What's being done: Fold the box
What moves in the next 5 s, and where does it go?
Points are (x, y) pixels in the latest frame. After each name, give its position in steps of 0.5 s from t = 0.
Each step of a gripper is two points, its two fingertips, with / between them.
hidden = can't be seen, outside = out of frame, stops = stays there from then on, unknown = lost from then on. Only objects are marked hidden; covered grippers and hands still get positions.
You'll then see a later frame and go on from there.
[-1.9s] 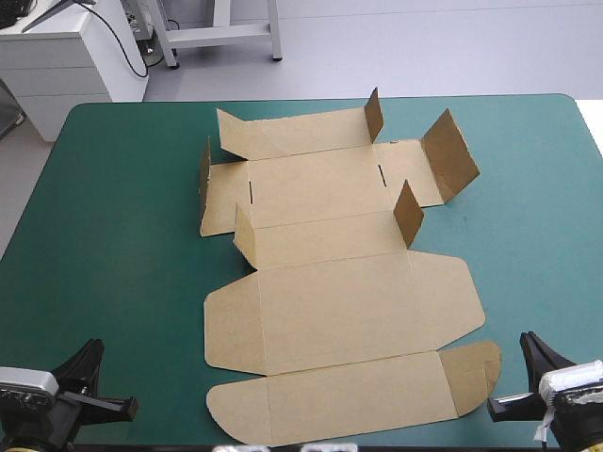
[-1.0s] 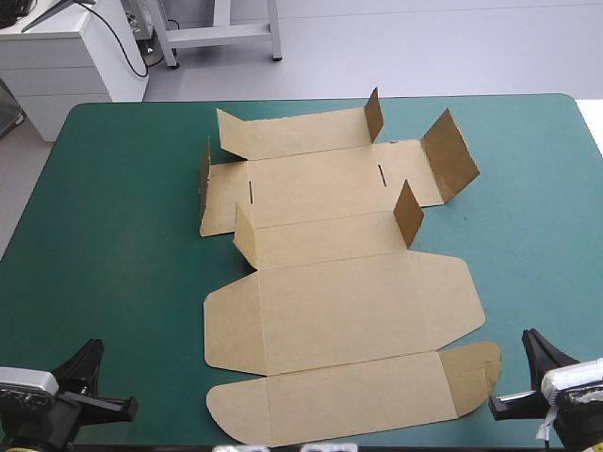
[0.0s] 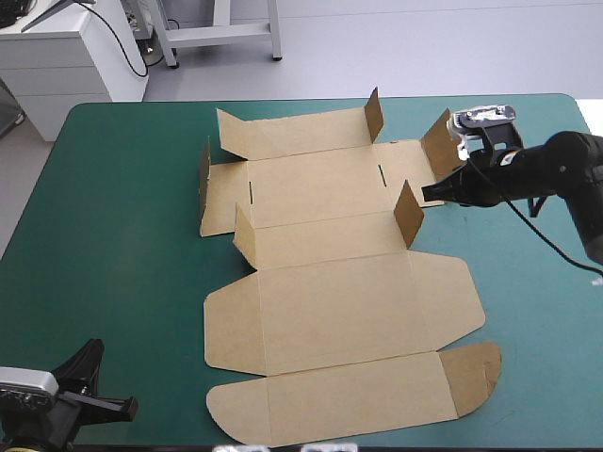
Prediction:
brown cardboard box: (336, 266) (336, 266) (336, 266) (337, 268) (338, 271) (339, 274) (331, 277) (320, 280) (309, 282) stops
left gripper: (92, 340)/(100, 341) (92, 340)/(100, 341) (92, 340)/(100, 341) (92, 340)/(100, 341) (92, 340)/(100, 341) (92, 340)/(100, 341) (92, 340)/(100, 341) (92, 340)/(100, 341) (92, 340)/(100, 341) (87, 334)/(95, 335) (87, 317)/(96, 319)
right gripper: (443, 184)/(454, 179) (425, 199)/(438, 194) (407, 214)/(421, 210) (390, 219)/(403, 215) (372, 206)/(380, 201) (355, 193)/(357, 187) (340, 191)/(340, 183) (325, 193)/(326, 182) (310, 196)/(312, 181) (380, 169)/(388, 157) (445, 191)/(456, 183)

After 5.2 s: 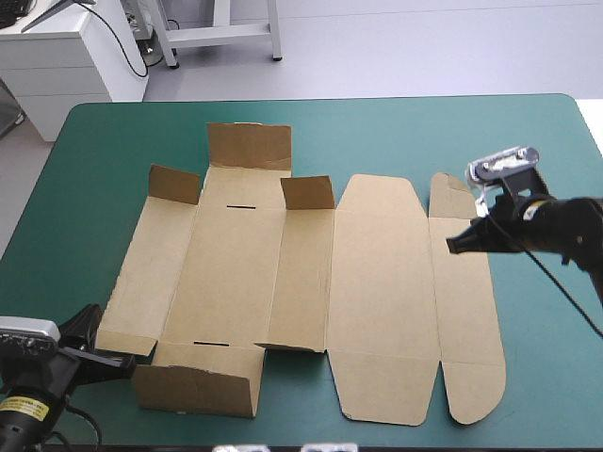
brown cardboard box: (308, 282) (308, 282) (308, 282) (308, 282) (308, 282) (314, 282) (315, 280) (322, 284) stops
left gripper: (89, 305)/(98, 306) (82, 259)/(88, 262) (94, 245)/(97, 260) (109, 237)/(110, 266) (133, 260)/(101, 278) (163, 266)/(117, 280) (163, 261)/(143, 264) (170, 266)/(162, 267) (168, 270)/(161, 270) (179, 272)/(152, 272) (184, 277)/(161, 276)
right gripper: (473, 223)/(483, 218) (493, 278)/(502, 275) (503, 291)/(511, 288) (511, 296)/(519, 293) (512, 301)/(520, 298) (512, 301)/(520, 299) (512, 301)/(520, 299) (512, 301)/(520, 299) (511, 301)/(519, 299) (510, 305)/(518, 302) (509, 307)/(517, 304)

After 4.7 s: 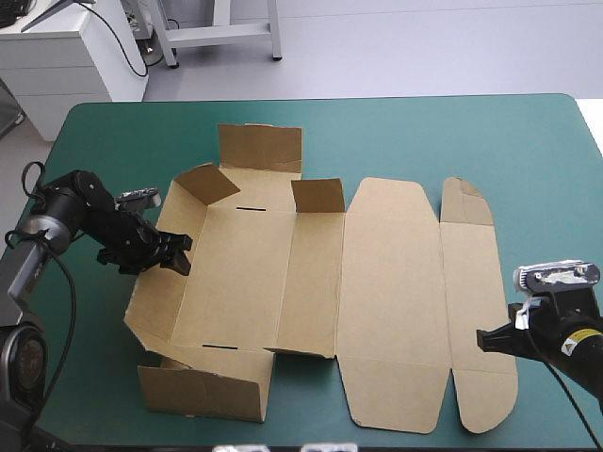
brown cardboard box: (320, 287) (325, 286) (318, 292) (308, 299) (298, 306) (299, 306) (304, 305) (308, 304) (309, 304) (301, 304) (297, 304)
left gripper: (187, 273)/(149, 273) (182, 279)/(168, 278) (198, 255)/(191, 256) (219, 223)/(216, 228) (240, 192)/(240, 200) (251, 190)/(250, 198) (259, 194)/(258, 202) (267, 198)/(266, 206) (269, 199)/(268, 206) (265, 195)/(264, 202) (265, 194)/(264, 202)
right gripper: (509, 307)/(517, 304) (509, 307)/(517, 304) (509, 307)/(517, 304) (508, 308)/(517, 305) (508, 308)/(516, 305) (496, 268)/(504, 265) (482, 220)/(489, 217) (467, 172)/(474, 168) (446, 179)/(453, 176) (426, 206)/(431, 202) (410, 225)/(414, 219)

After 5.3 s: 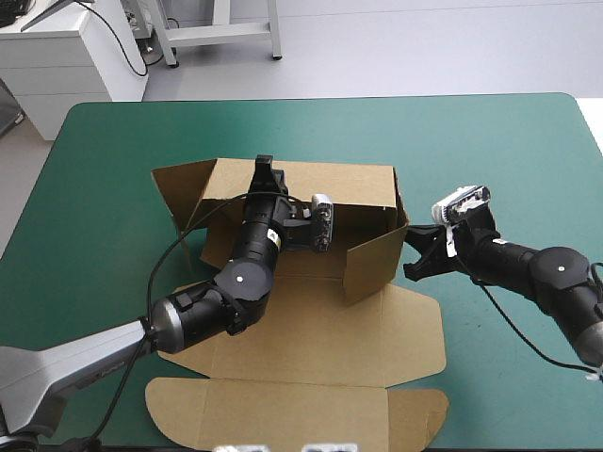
brown cardboard box: (296, 304) (297, 304) (298, 304) (304, 298) (311, 291) (306, 295) (309, 290) (316, 283) (324, 275) (327, 273) (330, 275)
left gripper: (266, 194)/(265, 202) (266, 194)/(265, 202) (266, 194)/(265, 202) (265, 193)/(264, 201) (262, 192)/(261, 199) (260, 192)/(260, 201) (265, 198)/(264, 221) (278, 211)/(276, 258) (290, 225)/(289, 296) (221, 197)/(218, 249) (137, 189)/(132, 205)
right gripper: (401, 234)/(405, 228) (390, 251)/(394, 245) (374, 256)/(383, 249) (355, 230)/(383, 218) (359, 207)/(392, 193) (373, 202)/(385, 197) (375, 196)/(385, 192) (378, 185)/(387, 181) (381, 174)/(389, 171) (384, 172)/(391, 168) (394, 172)/(402, 169)

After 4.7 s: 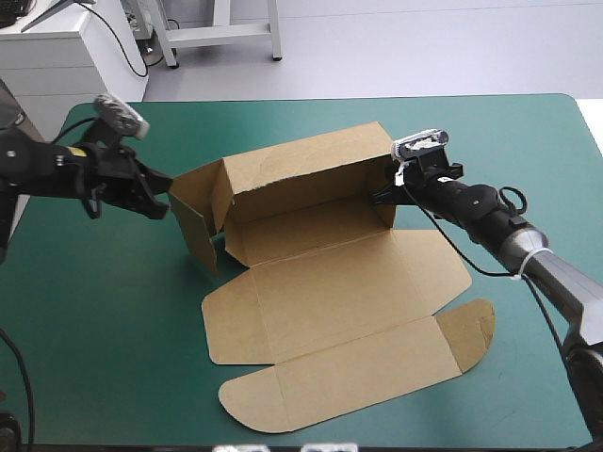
brown cardboard box: (328, 273) (332, 277) (337, 289) (340, 296) (340, 294) (339, 291) (339, 292) (337, 296) (336, 301) (336, 292) (337, 272)
left gripper: (176, 184)/(165, 210) (105, 193)/(104, 200) (103, 189)/(103, 196) (103, 187)/(103, 194) (104, 187)/(104, 195) (104, 188)/(104, 195) (105, 188)/(105, 196) (105, 188)/(105, 195) (105, 188)/(105, 195) (114, 188)/(114, 195) (131, 188)/(131, 195)
right gripper: (385, 172)/(393, 169) (401, 172)/(409, 169) (414, 180)/(423, 176) (420, 183)/(429, 179) (414, 178)/(423, 175) (408, 173)/(417, 170) (404, 176)/(413, 174) (404, 193)/(413, 190) (403, 210)/(412, 207) (406, 202)/(415, 199) (412, 175)/(421, 171)

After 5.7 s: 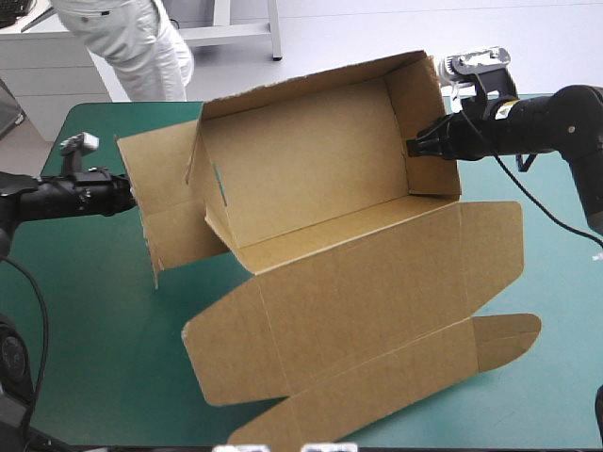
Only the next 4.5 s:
brown cardboard box: (339, 243) (350, 242) (361, 240) (368, 239) (367, 241) (370, 238) (368, 232) (370, 225) (367, 221) (370, 218)
left gripper: (154, 188)/(154, 195) (186, 174)/(186, 181) (217, 159)/(217, 167) (236, 142)/(233, 159) (248, 147)/(238, 165) (279, 161)/(270, 169) (282, 161)/(273, 169) (282, 156)/(273, 164) (280, 154)/(272, 160) (283, 153)/(276, 158)
right gripper: (419, 136)/(429, 132) (422, 136)/(431, 133) (425, 137)/(434, 133) (428, 137)/(436, 134) (428, 137)/(436, 134) (428, 136)/(437, 133) (429, 133)/(437, 129) (430, 125)/(439, 122) (424, 120)/(433, 116) (425, 117)/(435, 113)

